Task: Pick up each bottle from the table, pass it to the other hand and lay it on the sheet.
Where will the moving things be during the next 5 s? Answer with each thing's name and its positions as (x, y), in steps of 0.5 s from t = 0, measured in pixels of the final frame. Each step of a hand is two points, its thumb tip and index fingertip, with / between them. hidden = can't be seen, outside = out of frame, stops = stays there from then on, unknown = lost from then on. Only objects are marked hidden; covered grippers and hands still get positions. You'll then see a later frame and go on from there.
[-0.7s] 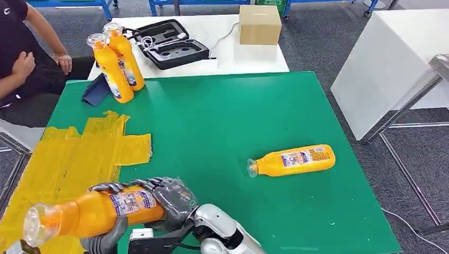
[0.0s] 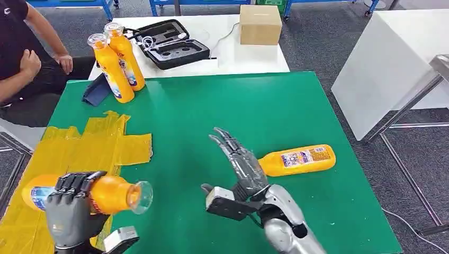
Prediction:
orange juice bottle: (85, 194) (100, 192) (115, 183) (125, 160) (111, 151) (68, 143) (55, 126) (70, 103) (102, 86) (99, 81) (99, 81)
orange juice bottle: (293, 161) (293, 161) (293, 161) (293, 161) (292, 160) (289, 158) (285, 157) (283, 157) (281, 162) (216, 153) (171, 162)
left robot hand: (107, 213)/(105, 173) (120, 209)/(120, 170) (134, 206)/(131, 168) (123, 207)/(110, 161) (88, 210)/(82, 148) (78, 218)/(74, 145) (71, 218)/(70, 140) (66, 210)/(68, 133) (69, 204)/(73, 130) (78, 213)/(87, 144) (98, 208)/(97, 146)
right robot hand: (203, 187)/(210, 136) (243, 192)/(249, 144) (281, 198)/(286, 150) (306, 196)/(314, 154) (315, 185)/(326, 150) (299, 168)/(313, 140) (291, 162)/(299, 139) (293, 165)/(292, 145) (295, 171)/(294, 151) (240, 169)/(233, 143) (204, 178)/(194, 149)
human hand on the left: (27, 50)/(34, 52) (31, 50)/(38, 53) (35, 51)/(43, 53) (49, 73)/(59, 72) (57, 110)/(60, 113) (30, 120)/(29, 136) (32, 115)/(35, 137) (57, 99)/(70, 120) (92, 80)/(105, 90) (84, 76)/(97, 87) (79, 78)/(92, 87)

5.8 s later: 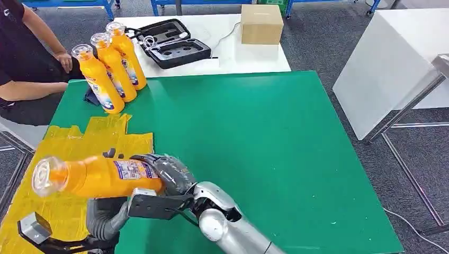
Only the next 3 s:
orange juice bottle: (100, 177) (100, 192) (101, 194) (103, 188) (106, 189) (112, 194) (116, 199)
left robot hand: (130, 201)/(112, 149) (129, 206)/(115, 158) (130, 203)/(115, 162) (132, 193)/(114, 162) (134, 194)/(118, 164) (136, 202)/(125, 167) (138, 208)/(130, 169)
right robot hand: (146, 192)/(131, 158) (142, 205)/(127, 172) (143, 210)/(130, 176) (149, 210)/(139, 174) (161, 205)/(154, 167) (178, 197)/(173, 157) (192, 190)/(188, 149)

